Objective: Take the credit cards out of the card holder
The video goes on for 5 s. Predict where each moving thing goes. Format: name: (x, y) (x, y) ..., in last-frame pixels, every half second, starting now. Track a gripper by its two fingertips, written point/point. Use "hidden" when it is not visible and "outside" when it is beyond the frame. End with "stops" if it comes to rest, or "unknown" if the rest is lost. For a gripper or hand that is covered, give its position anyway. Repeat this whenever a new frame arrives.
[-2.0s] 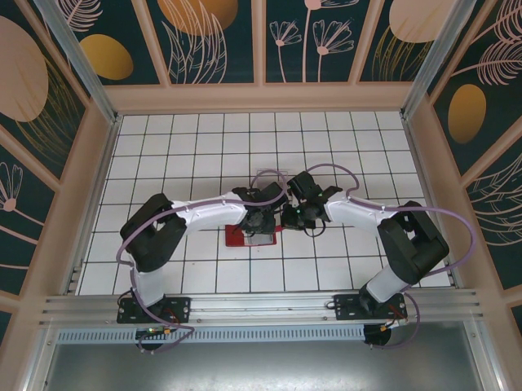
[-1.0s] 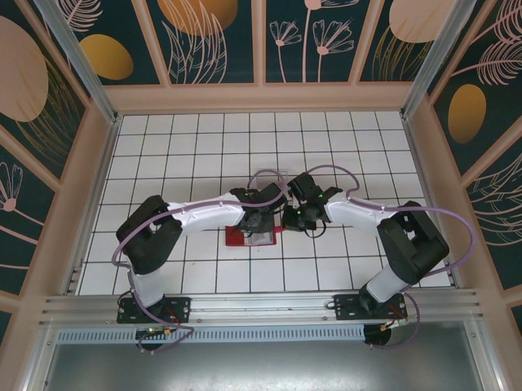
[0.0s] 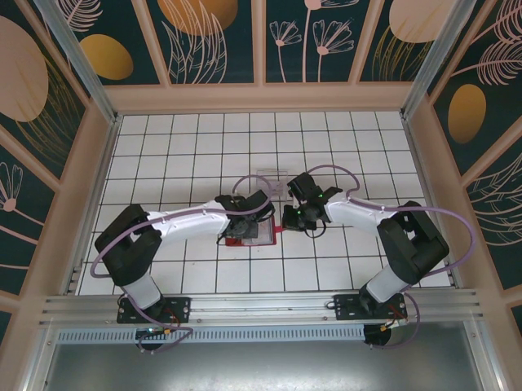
robot's left gripper: (240, 229)/(244, 229) (222, 230)/(227, 230) (242, 220)/(248, 219) (244, 226)/(250, 224) (247, 228)/(253, 226) (247, 229)/(251, 228) (244, 229)/(247, 228) (242, 226)/(246, 225) (242, 225)/(246, 224) (242, 227)/(247, 225) (245, 229)/(250, 227)
robot's right gripper: (286, 226)/(287, 226) (287, 225)/(288, 225) (286, 216)/(293, 217) (269, 219)/(276, 219) (268, 225)/(274, 225) stops

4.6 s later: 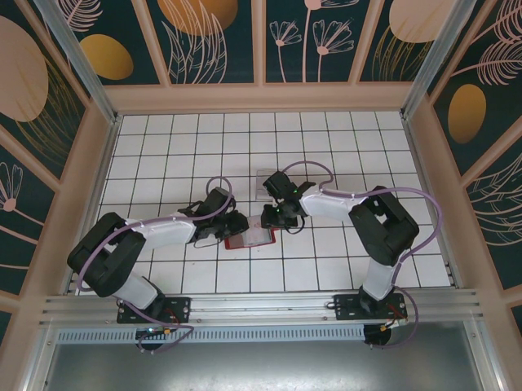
pale pink credit card: (255, 230) (256, 229) (256, 229) (255, 229) (250, 230) (245, 224) (240, 215) (247, 204) (258, 191) (267, 183) (271, 187)
robot's left gripper: (242, 228)/(247, 226) (245, 229)/(250, 227) (245, 230)/(250, 228) (246, 229)/(248, 228) (241, 228)/(241, 228) (236, 226)/(236, 226) (236, 212)/(237, 212) (241, 191)/(241, 192) (254, 178)/(255, 178) (268, 179)/(268, 180) (273, 181)/(273, 181)
robot's right gripper: (266, 225)/(274, 226) (268, 225)/(273, 226) (268, 226)/(273, 226) (269, 226)/(272, 226) (269, 226)/(272, 226) (269, 226)/(272, 226) (268, 223)/(272, 224) (275, 199)/(279, 199) (292, 185)/(296, 185) (312, 181)/(317, 182) (318, 186)/(323, 187)

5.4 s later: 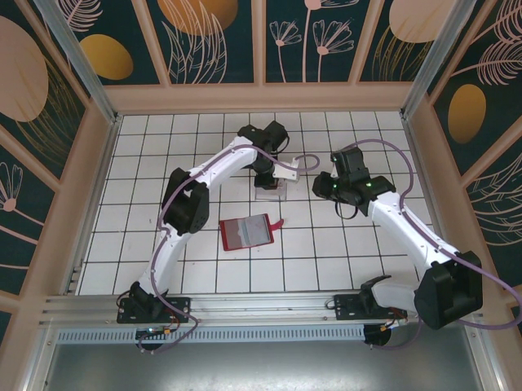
robot's left gripper: (272, 187)/(272, 188) (275, 176)/(274, 184) (270, 156)/(275, 165) (246, 171)/(255, 174) (246, 197)/(255, 197) (253, 224)/(263, 225) (247, 229)/(257, 229) (247, 228)/(250, 228) (233, 227)/(238, 227) (229, 221)/(233, 222) (214, 224)/(220, 224)
robot's right gripper: (317, 186)/(321, 187) (315, 187)/(320, 188) (289, 199)/(296, 200) (278, 216)/(284, 217) (278, 225)/(278, 225) (276, 232)/(276, 232) (275, 232)/(275, 232) (274, 232)/(275, 232) (276, 232)/(276, 232) (277, 232)/(277, 232) (279, 229)/(281, 230)

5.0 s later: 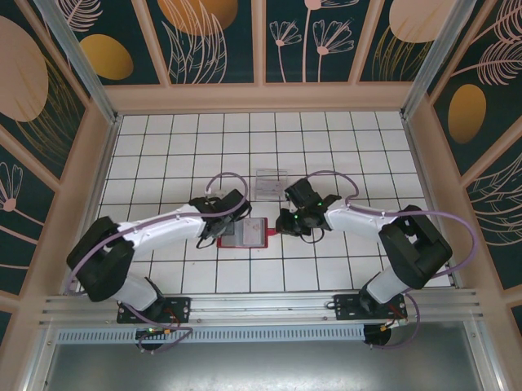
robot's left gripper: (213, 225)/(220, 224) (232, 216)/(238, 214) (237, 225)/(243, 224) (238, 230)/(244, 229) (239, 231)/(243, 230) (234, 230)/(238, 229) (239, 228)/(243, 227) (241, 232)/(244, 231) stops
robot's right gripper: (279, 229)/(281, 230) (274, 213)/(280, 214) (260, 226)/(267, 227) (259, 228)/(265, 229) (260, 228)/(264, 229) (259, 228)/(263, 229) (260, 228)/(263, 228) (260, 228)/(263, 228) (259, 228)/(263, 228) (259, 228)/(263, 229) (255, 227)/(265, 228)

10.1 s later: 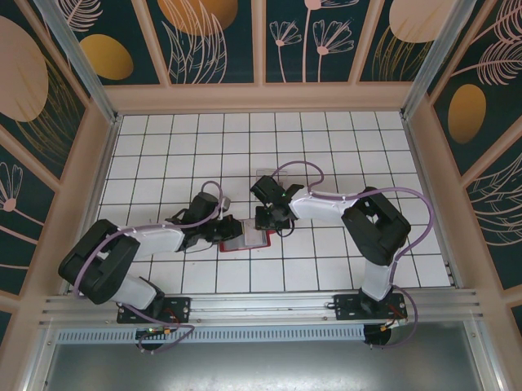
pale pink credit card: (253, 232) (254, 232) (254, 232) (250, 232) (248, 232) (249, 232) (251, 232) (251, 232) (245, 227) (245, 208) (260, 178)
robot's left gripper: (241, 231)/(243, 230) (244, 234)/(247, 233) (245, 234)/(245, 233) (241, 234)/(242, 234) (237, 234)/(240, 233) (241, 235)/(246, 233) (239, 233)/(245, 231) (245, 233)/(246, 232) (238, 231)/(238, 231) (239, 202)/(239, 202) (255, 175)/(255, 175)
robot's right gripper: (262, 226)/(268, 227) (262, 226)/(268, 227) (261, 226)/(270, 226) (263, 226)/(269, 226) (263, 226)/(268, 226) (263, 226)/(268, 226) (263, 226)/(268, 226) (263, 226)/(268, 226) (264, 226)/(268, 226) (271, 219)/(280, 220) (311, 193)/(320, 196)

